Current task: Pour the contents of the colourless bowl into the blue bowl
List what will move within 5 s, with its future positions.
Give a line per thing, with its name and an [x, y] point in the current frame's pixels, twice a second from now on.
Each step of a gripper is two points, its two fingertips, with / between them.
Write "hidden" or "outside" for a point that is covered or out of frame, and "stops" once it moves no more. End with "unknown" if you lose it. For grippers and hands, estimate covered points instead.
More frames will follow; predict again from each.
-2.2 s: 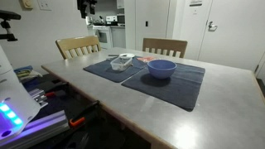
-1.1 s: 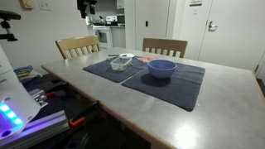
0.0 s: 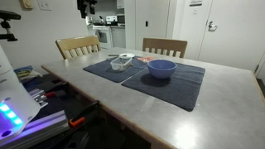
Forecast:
gripper: [93, 14]/[85, 18] [93, 14]/[85, 18] [96, 14]/[90, 18] [99, 19]/[95, 20] [102, 28]/[102, 27] [107, 36]/[107, 32] [112, 41]/[113, 36] [113, 42]/[114, 37] [119, 46]/[119, 42] [122, 49]/[121, 45] [123, 51]/[123, 47]

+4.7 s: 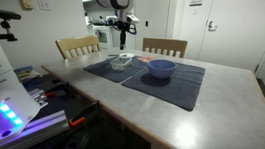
clear plastic container: [121, 64] [121, 64] [121, 64] [121, 64] [121, 64] [121, 64] [121, 64] [123, 63] [125, 63] [126, 62] [126, 59]
brown snack piece: [119, 68] [119, 68] [119, 68] [119, 68] [119, 68] [119, 68] [119, 68] [121, 68] [126, 68] [128, 67] [129, 64]
brown snack piece: [123, 66] [123, 66] [123, 66] [123, 66] [123, 66] [123, 66] [123, 66] [125, 66] [128, 66] [129, 65] [128, 62]
gripper: [122, 49]/[122, 45] [123, 52]/[123, 48] [124, 55]/[124, 51] [125, 58]/[125, 54] [123, 61]/[123, 57] [123, 62]/[123, 58] [128, 62]/[128, 58] [130, 60]/[130, 59] [130, 59]/[130, 59] [129, 59]/[129, 58] [126, 56]/[126, 55]

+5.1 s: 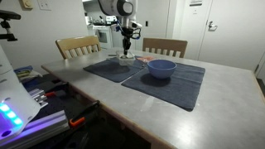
clear plastic container: [126, 58] [127, 55] [128, 55] [131, 55] [134, 54] [136, 53] [137, 52] [137, 51] stops
brown snack piece: [129, 62] [131, 59] [133, 59] [136, 59] [138, 58] [140, 57] [141, 57] stops
brown snack piece: [128, 61] [130, 58] [131, 58] [134, 58] [136, 57] [138, 56] [139, 55] stops
gripper: [126, 55]/[125, 54] [127, 50]/[126, 50] [126, 51]/[126, 51] [129, 50]/[129, 50] [131, 48]/[130, 48] [131, 47]/[130, 47] [131, 45]/[130, 44] [130, 42]/[129, 42] stops

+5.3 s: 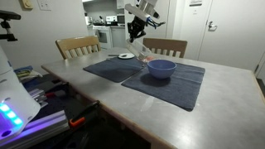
clear plastic container: [139, 49] [141, 47] [142, 44] [140, 42] [140, 41] [141, 41] [144, 39] [145, 37] [145, 36] [147, 37] [148, 38]
brown snack piece: [142, 55] [144, 53] [145, 50] [144, 48] [144, 48] [146, 48] [148, 48] [148, 47] [149, 48] [149, 49] [151, 50]
brown snack piece: [140, 53] [143, 51] [144, 47] [143, 45] [143, 44] [144, 44] [146, 44] [147, 44] [148, 45] [149, 47] [150, 47]
gripper: [132, 43]/[131, 42] [136, 40]/[135, 39] [137, 35]/[136, 34] [136, 32]/[135, 31] [135, 31]/[135, 31] [137, 30]/[136, 29] [141, 27]/[140, 26] [142, 23]/[141, 21] [143, 23]/[143, 21] [145, 22]/[145, 21] [148, 23]/[147, 21]

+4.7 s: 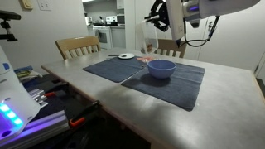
clear plastic container: [147, 37] [149, 39] [151, 39] [151, 37] [152, 36] [152, 35] [153, 34] [155, 32] [157, 28] stops
brown snack piece: [149, 49] [152, 50] [153, 50] [153, 49] [155, 69] [157, 89] [158, 101] stops
brown snack piece: [149, 47] [151, 48] [153, 48] [154, 48] [175, 77] [197, 106] [210, 124] [212, 126] stops
gripper: [146, 22]/[146, 20] [150, 23]/[149, 22] [152, 23]/[151, 22] [153, 21]/[152, 19] [153, 19]/[153, 18] [154, 18]/[154, 17] [155, 19]/[155, 17] [157, 18]/[157, 16] [161, 14]/[162, 13] [164, 12]/[164, 11] [163, 12]/[163, 11]

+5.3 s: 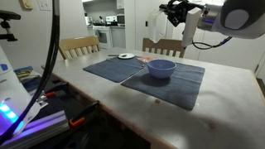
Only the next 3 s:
clear plastic container: [157, 26] [154, 30] [145, 36] [136, 43] [129, 48] [123, 54] [120, 60]
gripper: [160, 11]/[160, 9] [154, 17]/[154, 15] [144, 26]/[144, 25] [134, 34]/[134, 33] [128, 40]/[128, 40] [121, 47]/[121, 46] [119, 56]/[119, 55]

